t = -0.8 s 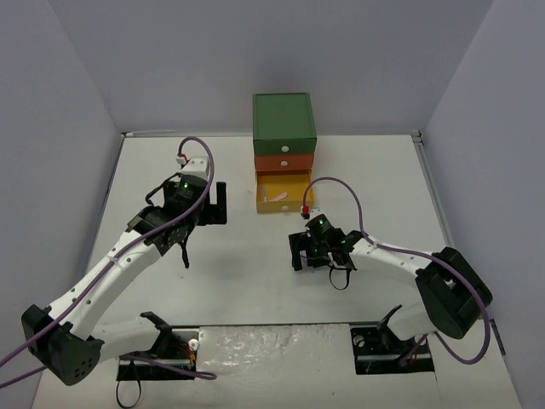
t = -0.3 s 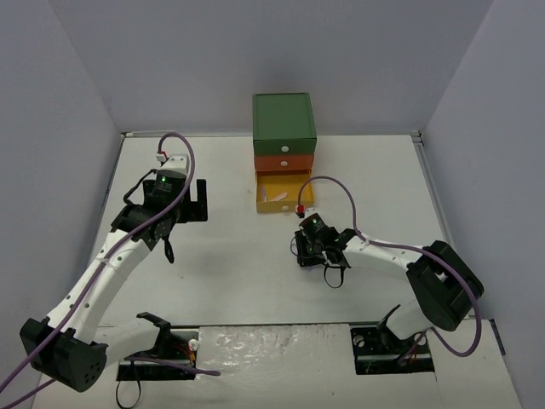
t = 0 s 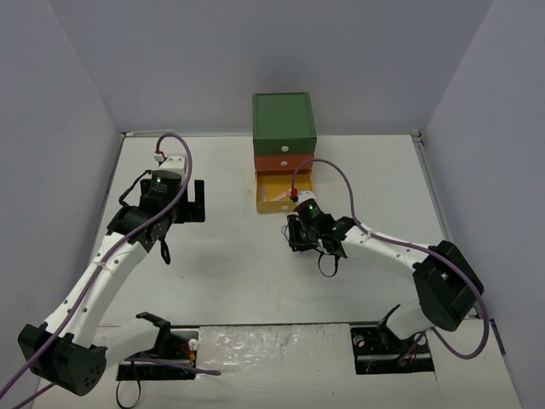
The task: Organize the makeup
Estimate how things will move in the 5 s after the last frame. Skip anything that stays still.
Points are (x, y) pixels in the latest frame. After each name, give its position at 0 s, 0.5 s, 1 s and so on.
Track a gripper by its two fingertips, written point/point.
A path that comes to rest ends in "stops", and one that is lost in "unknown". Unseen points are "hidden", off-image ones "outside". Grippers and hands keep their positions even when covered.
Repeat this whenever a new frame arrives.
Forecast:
yellow drawer: (284, 192) (284, 192) (284, 192) (284, 192) (284, 190) (284, 187) (284, 180) (284, 176) stops
purple wire eyelash curler: (295, 234) (285, 206) (278, 185) (278, 187) (278, 185) (278, 181) hidden hidden hidden hidden hidden
robot's left gripper: (164, 207)/(198, 208) (161, 212)/(196, 213) (160, 212)/(195, 212) (159, 212)/(194, 212) (159, 212)/(193, 212) (158, 213)/(193, 212) (158, 214)/(192, 213) (157, 214)/(191, 213) (156, 214)/(191, 213) (155, 214)/(189, 212) (141, 210)/(177, 206)
robot's right gripper: (290, 243)/(297, 242) (278, 187)/(284, 184) (272, 190)/(290, 174) (278, 203)/(307, 192) (278, 219)/(305, 217) (275, 203)/(302, 204) (271, 183)/(297, 186) (270, 179)/(296, 184) (269, 173)/(294, 179) (273, 177)/(302, 179) (332, 173)/(369, 174)

